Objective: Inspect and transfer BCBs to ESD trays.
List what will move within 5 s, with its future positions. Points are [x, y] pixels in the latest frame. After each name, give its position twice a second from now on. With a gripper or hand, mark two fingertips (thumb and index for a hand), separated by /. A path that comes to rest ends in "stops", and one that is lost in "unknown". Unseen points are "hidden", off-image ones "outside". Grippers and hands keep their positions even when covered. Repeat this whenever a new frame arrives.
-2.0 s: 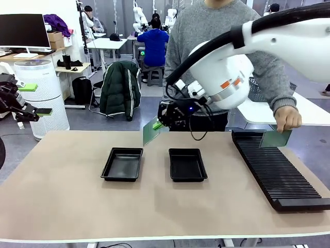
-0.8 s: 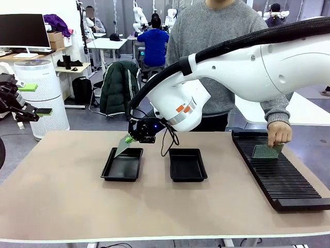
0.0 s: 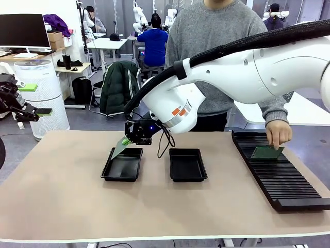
green circuit board: [120, 148] [120, 148] [119, 152] [119, 157] [119, 161] [120, 163] [123, 167] stops
hand on the left: outside outside [146, 119]/[144, 122] outside outside [208, 116]/[206, 120] [226, 112]/[223, 115] outside outside outside outside
hand on the right: [271, 144]/[276, 149] [251, 124]/[255, 129] [216, 118]/[217, 121] [218, 116]/[218, 119] outside outside outside outside outside [266, 84]/[270, 87] [266, 84]/[271, 87]
robot's right gripper: [124, 143]/[124, 143] [125, 143]/[124, 143] [124, 147]/[123, 147] [123, 153]/[123, 152] [123, 157]/[122, 156] [127, 161]/[118, 154] [136, 159]/[118, 150] [138, 152]/[116, 145] [143, 147]/[121, 142] [148, 142]/[125, 138] [148, 143]/[124, 139]

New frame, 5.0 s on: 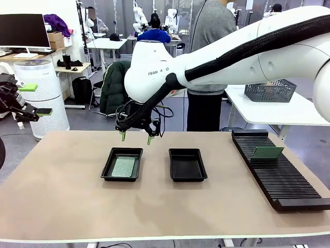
robot's left gripper: [37, 89]/[51, 111] [37, 89]/[51, 111] [37, 89]/[51, 111] [50, 89]/[57, 110] [79, 98]/[71, 114] [100, 121]/[83, 129] [108, 137]/[88, 144] [117, 143]/[96, 147] [119, 148]/[99, 151] [118, 152]/[98, 153] [119, 154]/[98, 154]
robot's right gripper: [148, 143]/[124, 139] [148, 143]/[124, 139] [148, 143]/[124, 139] [146, 139]/[123, 132] [148, 140]/[126, 128] [152, 141]/[134, 125] [156, 142]/[138, 125] [159, 144]/[143, 127] [162, 146]/[146, 130] stops

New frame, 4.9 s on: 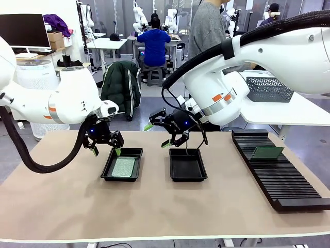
green circuit board: [123, 167] [123, 167] [123, 167] [123, 167] [123, 167] [122, 167] [122, 168] [122, 168] [121, 168] [107, 166] [94, 166]
black plastic tray: [123, 164] [123, 164] [123, 164] [123, 164] [123, 164] [122, 165] [121, 165] [121, 165] [121, 165] [106, 163] [91, 163]
robot's left gripper: [118, 154]/[98, 154] [120, 155]/[100, 154] [119, 158]/[99, 159] [115, 161]/[100, 161] [113, 163]/[106, 163] [111, 162]/[109, 162] [110, 162]/[110, 162] [110, 162]/[110, 162] [109, 162]/[109, 162] [95, 160]/[95, 160] [81, 157]/[80, 157]

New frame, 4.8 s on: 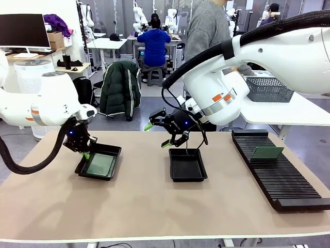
green circuit board: [101, 165] [85, 167] [69, 169] [56, 171] stops
black plastic tray: [98, 162] [81, 164] [63, 166] [49, 168] stops
robot's left gripper: [87, 157]/[86, 157] [68, 158]/[68, 158] [50, 163]/[50, 163] [39, 165]/[38, 165] [39, 165]/[38, 165] [46, 163]/[30, 165] [47, 160]/[27, 162] [45, 151]/[22, 152] [44, 134]/[20, 135] [42, 130]/[17, 130] [42, 130]/[17, 130]

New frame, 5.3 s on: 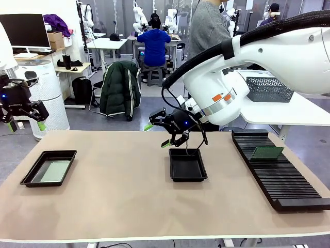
hand on the left: outside outside outside outside [252, 55]/[255, 57] [254, 57]/[257, 59] [259, 57]/[261, 60] [261, 58]/[263, 60] [261, 58]/[264, 61] [262, 58]/[265, 61] [263, 58]/[267, 61]
hand on the right: outside outside outside outside [260, 50]/[265, 49] [259, 53]/[262, 52] [257, 55]/[260, 54] [256, 55]/[260, 55] [255, 55]/[258, 56] [252, 56]/[255, 57] [248, 57]/[252, 58]
robot's right gripper: [161, 146]/[146, 129] [161, 146]/[146, 129] [161, 146]/[146, 129] [182, 131]/[165, 116] [229, 115]/[211, 104] [265, 101]/[251, 97] [282, 95]/[278, 98] [285, 83]/[290, 92] [286, 83]/[291, 92] [285, 83]/[291, 92] [281, 88]/[287, 97]

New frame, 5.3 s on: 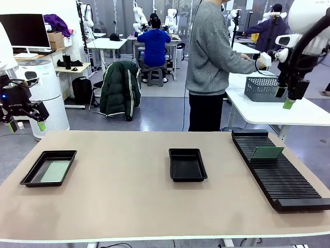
hand on the left: [263, 58]/[268, 61] [267, 60]/[269, 63] [266, 63]/[268, 64] [264, 62]/[266, 63] [257, 59]/[262, 62] [247, 61]/[251, 67] [237, 66]/[241, 74] [239, 66]/[244, 75] [236, 61]/[242, 68] [234, 61]/[238, 66] [233, 61]/[236, 65]
hand on the right: [246, 58]/[250, 59] [246, 60]/[250, 62] [246, 60]/[250, 63] [247, 59]/[251, 61] [251, 56]/[255, 57] [252, 61]/[258, 60] [251, 70]/[258, 68] outside [247, 62]/[251, 66] [235, 69]/[237, 74] [227, 74]/[226, 80]
robot's right gripper: [279, 97]/[286, 107] [281, 110]/[291, 122] [277, 117]/[286, 131] [273, 125]/[282, 139] [273, 133]/[282, 146] [273, 137]/[281, 152] [272, 140]/[279, 156] [270, 143]/[277, 158] [271, 147]/[276, 158] [271, 149]/[274, 156] [272, 151]/[274, 154]

